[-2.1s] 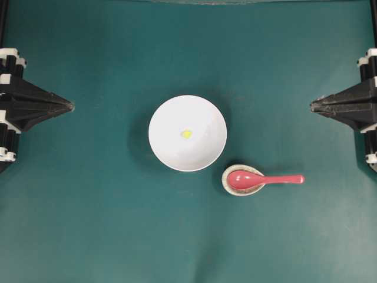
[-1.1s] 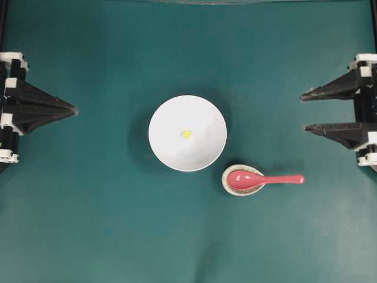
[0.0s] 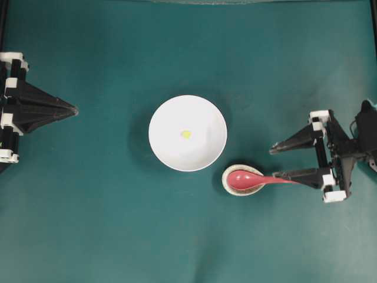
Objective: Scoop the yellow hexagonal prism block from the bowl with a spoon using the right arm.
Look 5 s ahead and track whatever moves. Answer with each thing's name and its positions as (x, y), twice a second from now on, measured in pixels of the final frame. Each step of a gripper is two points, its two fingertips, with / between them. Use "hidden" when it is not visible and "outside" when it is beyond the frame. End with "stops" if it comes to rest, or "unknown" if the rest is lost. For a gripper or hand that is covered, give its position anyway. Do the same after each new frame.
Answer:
red spoon: (263, 180) (263, 180) (263, 180) (263, 180) (263, 180) (263, 180) (262, 180) (262, 178) (254, 158) (246, 137) (225, 131)
robot's right gripper: (282, 182)/(275, 144) (281, 193)/(276, 157) (278, 195)/(275, 159) (276, 195)/(273, 161) (276, 195)/(273, 162) (275, 193)/(273, 164) (274, 189)/(273, 169) (276, 188)/(274, 167) (274, 174)/(272, 152) (259, 146)/(260, 125) (237, 138)/(239, 118)

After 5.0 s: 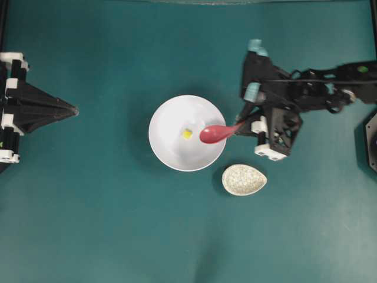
red spoon: (224, 131) (214, 130) (212, 131) (204, 131) (197, 129) (191, 125) (186, 122) (184, 120) (183, 120) (189, 119) (203, 116)
yellow hexagonal block: (187, 134) (187, 134) (185, 134) (180, 133) (173, 129) (166, 126) (160, 123) (158, 122) (160, 122) (167, 120) (177, 116)
robot's right gripper: (237, 138)/(238, 118) (224, 136)/(225, 116) (225, 139)/(226, 120) (214, 136)/(216, 118) (206, 133)/(208, 114) (200, 131)/(203, 112) (196, 128)/(198, 109) (193, 126)/(195, 106) (190, 126)/(193, 106) (195, 128)/(198, 108) (213, 126)/(216, 105)

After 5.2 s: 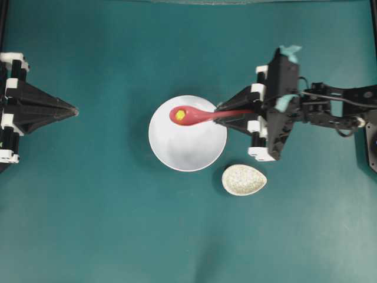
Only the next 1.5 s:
red spoon: (207, 116) (210, 112) (212, 109) (214, 105)
yellow hexagonal block: (180, 115) (182, 111) (185, 108) (187, 104)
robot's right gripper: (217, 126)/(220, 104) (225, 123)/(228, 100) (226, 121)/(229, 98) (229, 118)/(231, 93)

